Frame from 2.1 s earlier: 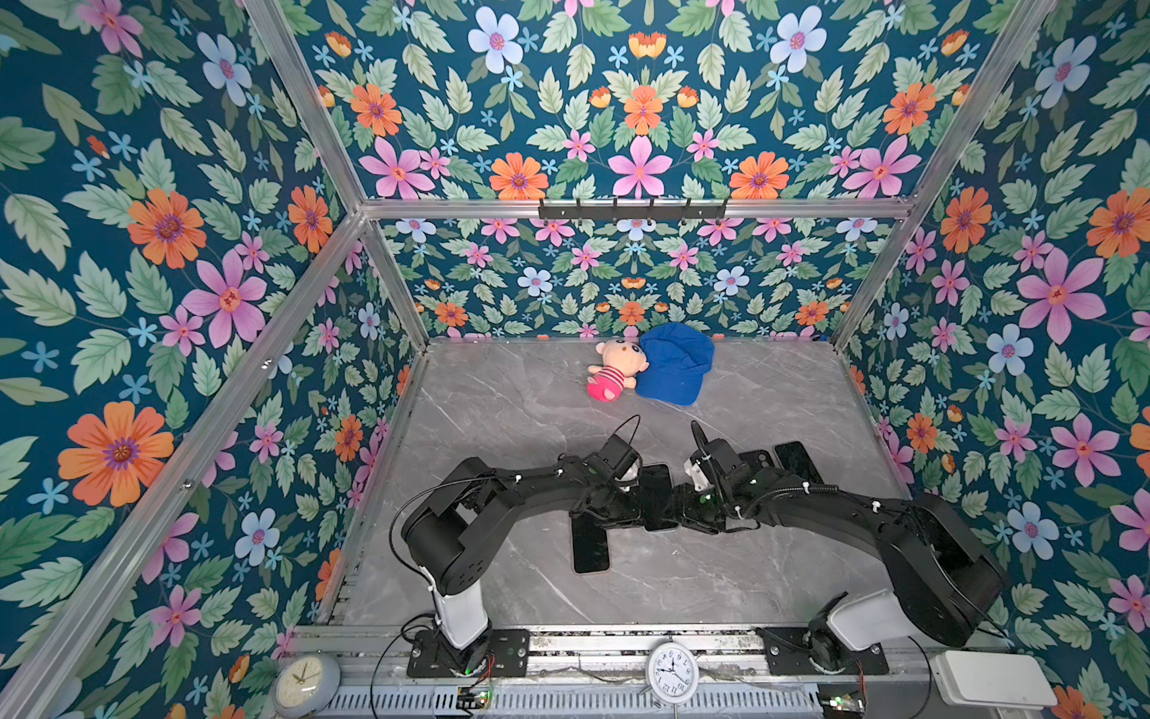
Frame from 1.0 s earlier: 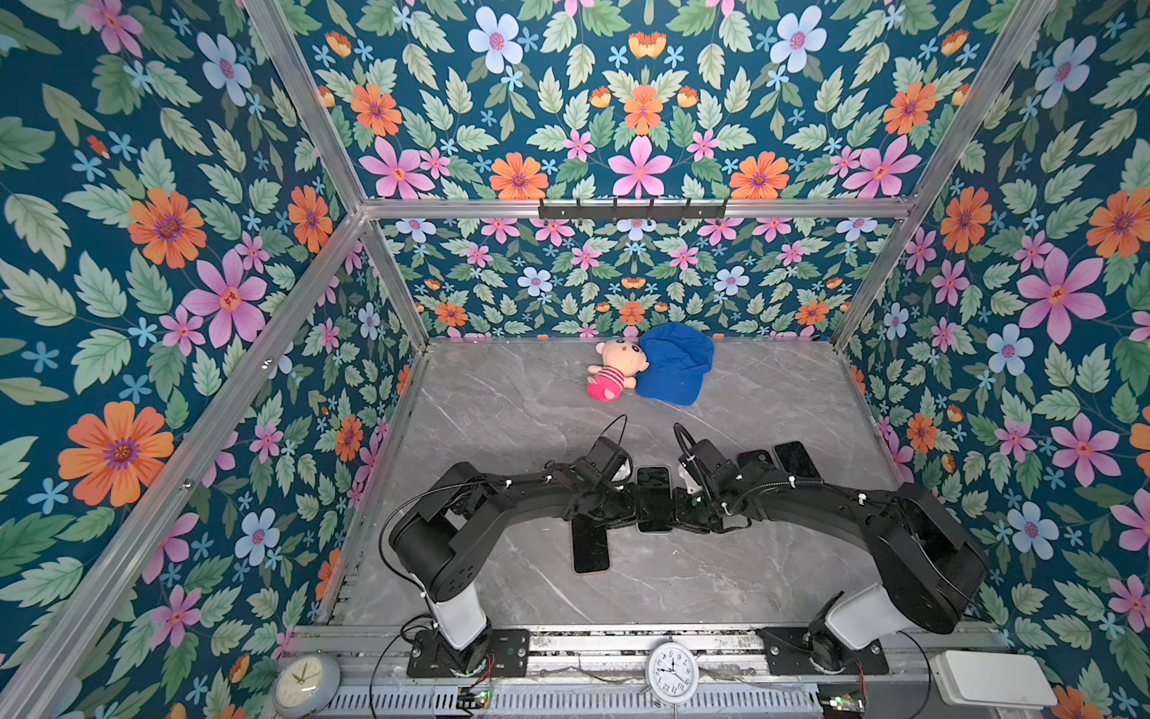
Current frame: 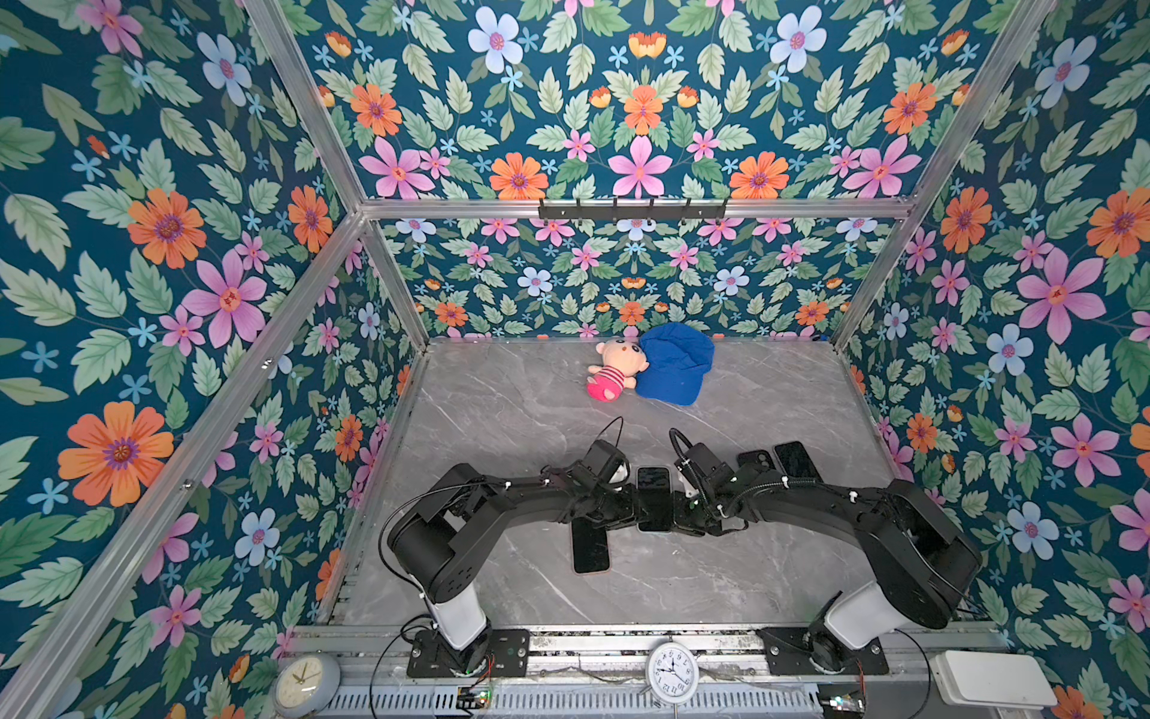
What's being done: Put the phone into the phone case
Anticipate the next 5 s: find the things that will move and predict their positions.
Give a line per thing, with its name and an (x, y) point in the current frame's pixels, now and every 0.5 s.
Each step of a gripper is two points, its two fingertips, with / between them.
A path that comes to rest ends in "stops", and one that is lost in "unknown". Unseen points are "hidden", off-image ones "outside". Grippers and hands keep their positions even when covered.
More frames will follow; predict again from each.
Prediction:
black phone: (654, 498) (654, 498) (654, 498) (654, 498) (654, 498) (652, 505) (649, 528) (649, 539) stops
light-edged phone case: (654, 500) (654, 500) (654, 500) (654, 500) (654, 500) (652, 506) (649, 528) (649, 539) stops
black phone: (801, 473) (801, 473) (801, 473) (801, 473) (801, 473) (801, 473) (801, 473) (801, 473) (801, 473) (774, 483) (747, 494)
black phone case: (764, 484) (764, 484) (764, 484) (764, 484) (764, 484) (764, 484) (764, 484) (764, 484) (764, 484) (743, 501) (723, 518)
robot's left gripper: (638, 523)/(651, 519) (636, 525)/(649, 521) (628, 514)/(644, 509) (626, 521)/(641, 516) (629, 463)/(643, 458) (646, 456)/(651, 455) (646, 489)/(648, 489) (652, 473)/(666, 471) (697, 483)/(716, 483) (702, 485)/(720, 484) (693, 490)/(710, 488)
robot's right gripper: (669, 528)/(671, 529) (673, 526)/(673, 526) (669, 514)/(679, 515) (669, 527)/(674, 527) (668, 468)/(679, 470) (656, 460)/(661, 462) (651, 488)/(655, 489) (700, 447)/(723, 455) (804, 442)/(835, 464) (778, 455)/(807, 474) (732, 465)/(758, 478)

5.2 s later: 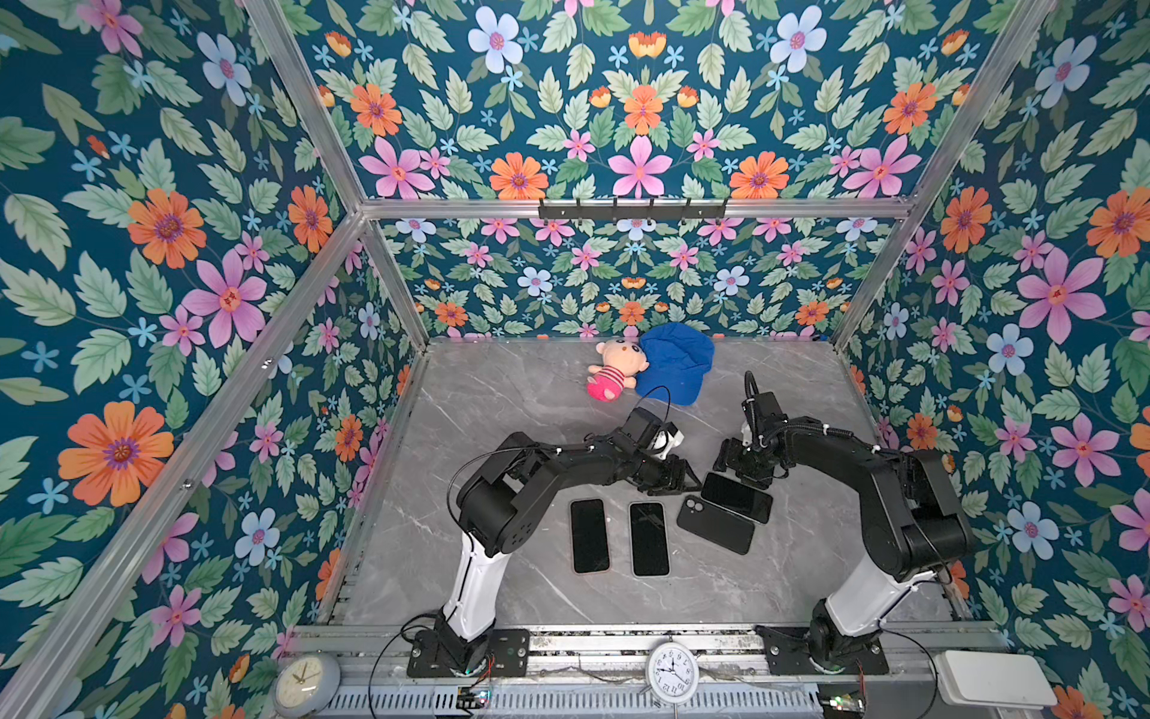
black phone: (737, 498) (733, 514) (735, 514) (749, 509) (751, 505) (752, 505) (759, 502) (767, 497) (765, 495) stops
black phone case: (715, 525) (712, 541) (712, 541) (710, 512) (698, 477) stops
robot's left gripper: (683, 491)/(701, 488) (678, 489)/(696, 486) (667, 488)/(684, 484) (659, 489)/(676, 485) (661, 487)/(678, 483) (664, 485)/(681, 481) (666, 482)/(682, 478) (669, 482)/(685, 479) (674, 479)/(690, 476) (675, 474)/(691, 471) (673, 467)/(690, 464)
robot's right gripper: (715, 471)/(741, 483) (730, 505)/(762, 514) (706, 529)/(742, 517) (714, 493)/(748, 486) (715, 464)/(753, 464) (736, 533)/(785, 539) (744, 516)/(790, 523) (744, 494)/(788, 506) (739, 500)/(779, 514) stops

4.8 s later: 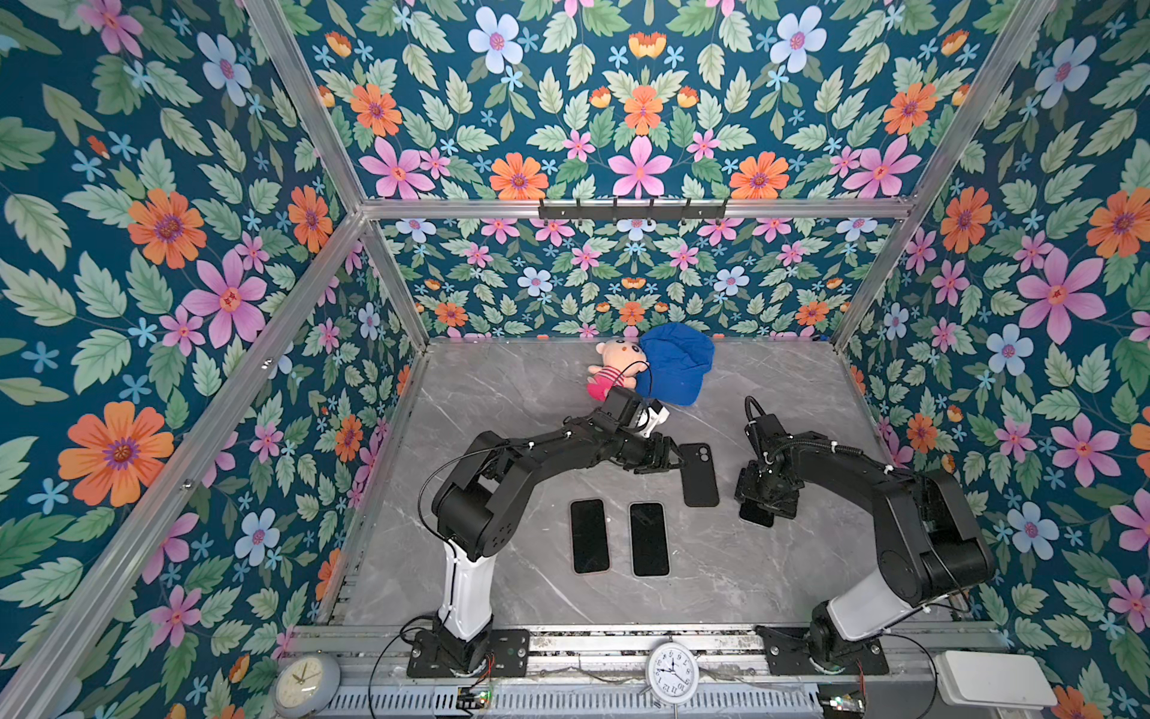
black phone: (760, 493) (760, 489) (717, 484) (706, 478) (706, 478) (703, 480) (704, 457) (705, 440) (706, 435) (706, 434) (721, 433)
robot's left gripper: (672, 468)/(688, 464) (670, 463)/(687, 459) (667, 458)/(683, 453) (683, 451)/(692, 445) (688, 453)/(692, 451) (689, 455)/(689, 454) (686, 439)/(687, 438) (682, 421)/(683, 421) (683, 418)/(683, 417) (684, 417)/(684, 416) (675, 422)/(683, 413)
robot's right gripper: (742, 502)/(774, 513) (743, 497)/(775, 507) (703, 497)/(733, 497) (693, 492)/(721, 490) (692, 492)/(720, 490) (686, 490)/(723, 487) (713, 468)/(736, 487) (727, 458)/(728, 475) (728, 452)/(728, 459) (727, 449)/(727, 451) (742, 443)/(742, 445)

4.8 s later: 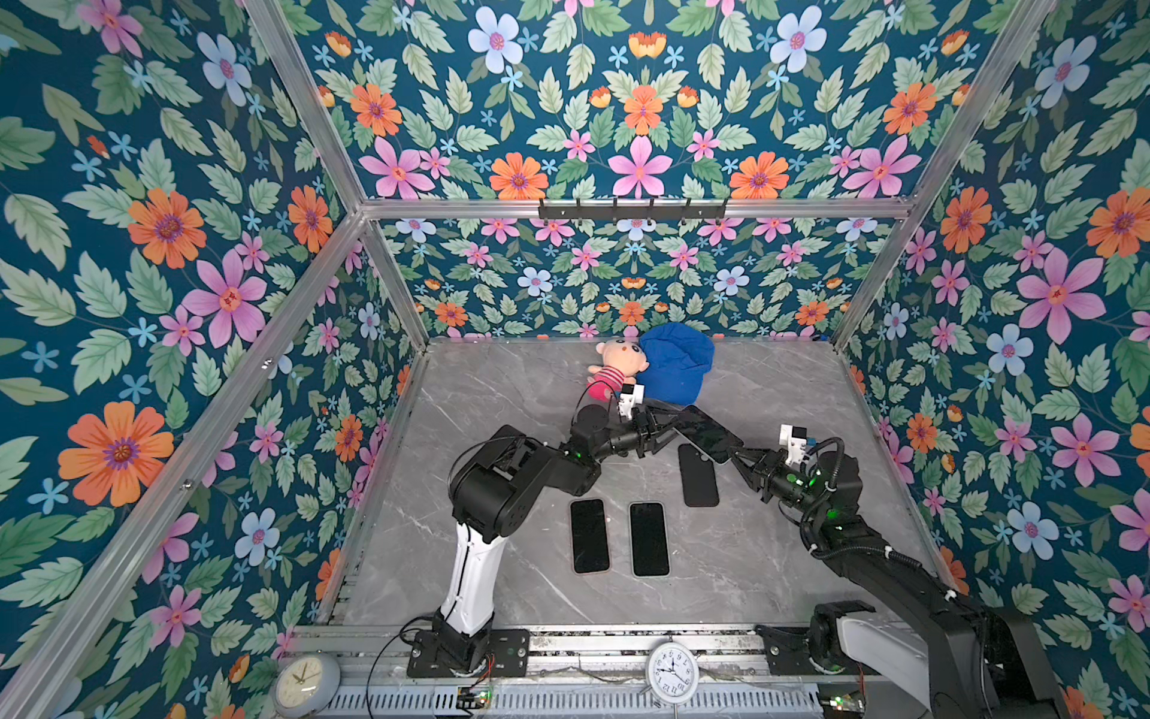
black phone: (706, 433) (738, 438) (753, 462) (754, 466) (751, 468) (735, 462) (703, 459) (688, 458) (680, 462) (675, 466) (672, 470)
black phone case: (697, 475) (697, 475) (697, 475) (697, 474) (698, 471) (694, 470) (680, 470) (670, 467) (670, 467) (669, 473) (668, 477)
robot's left gripper: (680, 424)/(682, 413) (677, 425)/(692, 422) (689, 430)/(707, 437) (692, 430)/(710, 439) (685, 438)/(693, 443) (665, 450)/(668, 451) (646, 454)/(650, 456) (627, 445)/(639, 449) (635, 452)/(649, 452) stops
robot's right gripper: (729, 448)/(729, 450) (757, 453)/(758, 455) (770, 473)/(770, 475) (772, 475)/(773, 477) (770, 478)/(771, 480) (751, 469)/(752, 471) (724, 464)/(725, 466) (710, 458)/(711, 459) (705, 462)/(706, 463) (701, 464)/(702, 466) (698, 475)/(699, 477)

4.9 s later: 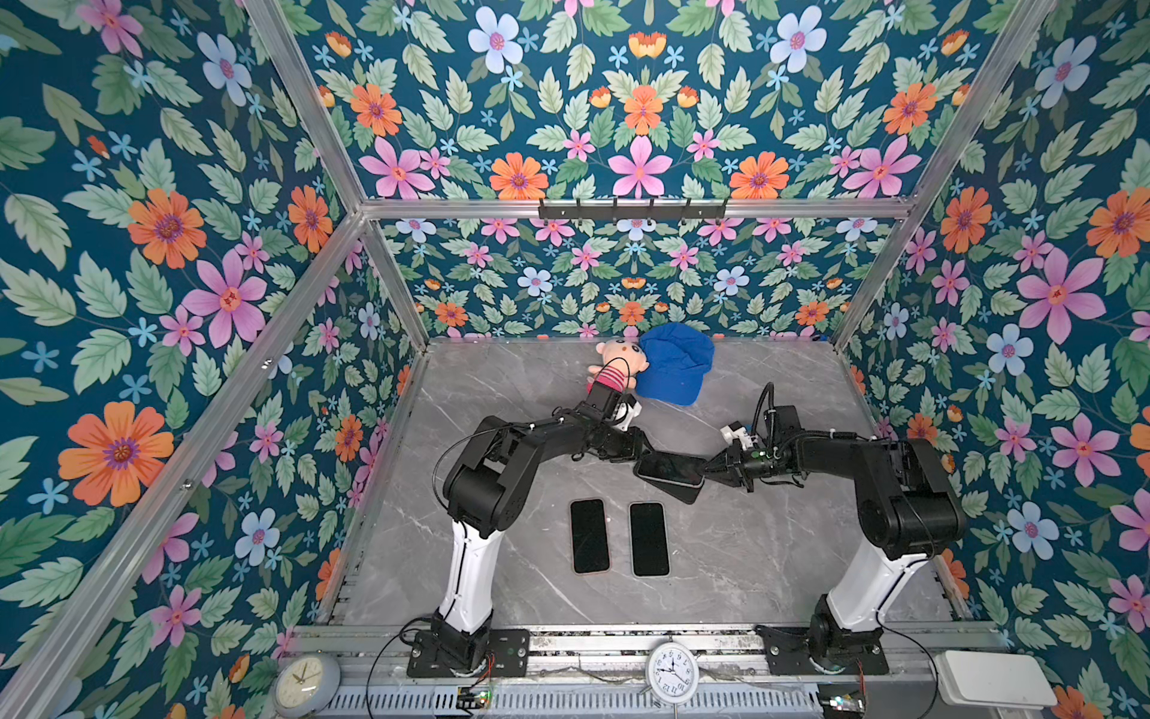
robot's right gripper: (699, 471)/(700, 473) (695, 475)/(696, 477) (694, 474)/(696, 478) (692, 474)/(701, 483) (691, 474)/(714, 484) (698, 476)/(723, 484) (702, 489)/(717, 494) (702, 494)/(714, 497) stops

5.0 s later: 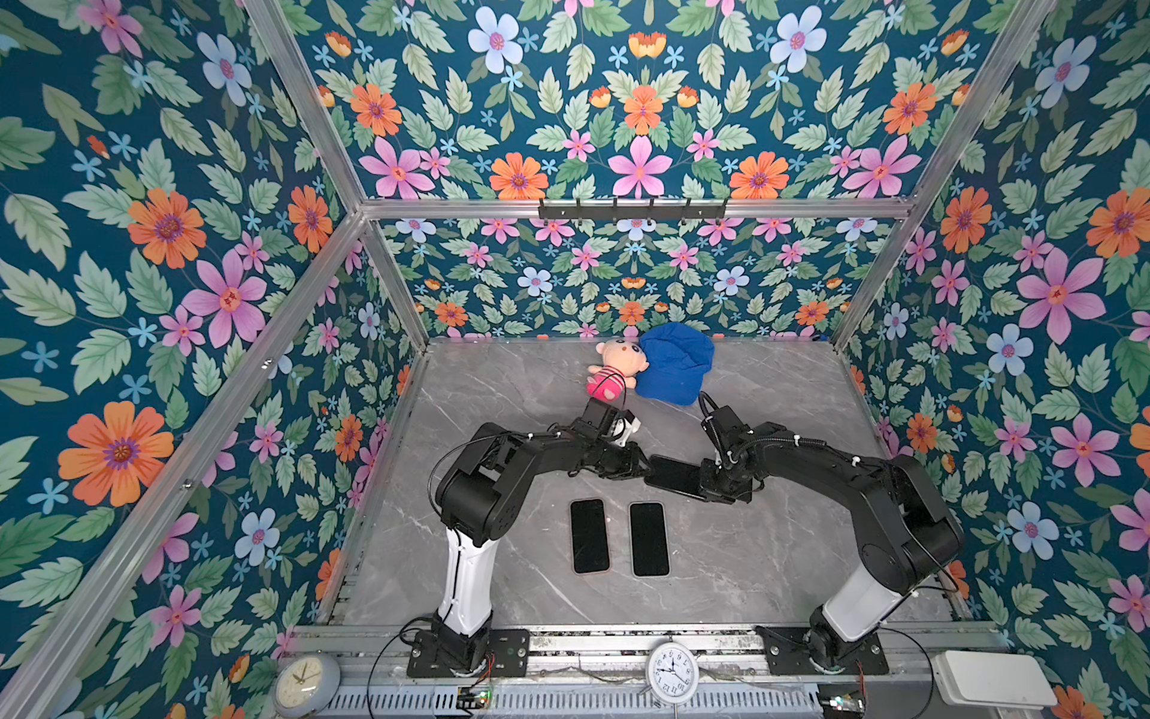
robot's left gripper: (647, 473)/(655, 472) (647, 474)/(655, 473) (644, 480)/(662, 477) (651, 487)/(671, 483) (665, 479)/(682, 477) (678, 478)/(693, 476) (682, 501)/(698, 498) (686, 507)/(701, 504) (677, 510)/(693, 509) stops
robot's right gripper: (706, 501)/(710, 502) (700, 499)/(700, 499) (695, 458)/(715, 462) (686, 463)/(709, 466) (697, 492)/(717, 495) (704, 510)/(717, 514) (724, 518)/(728, 520) (720, 514)/(724, 515) stops

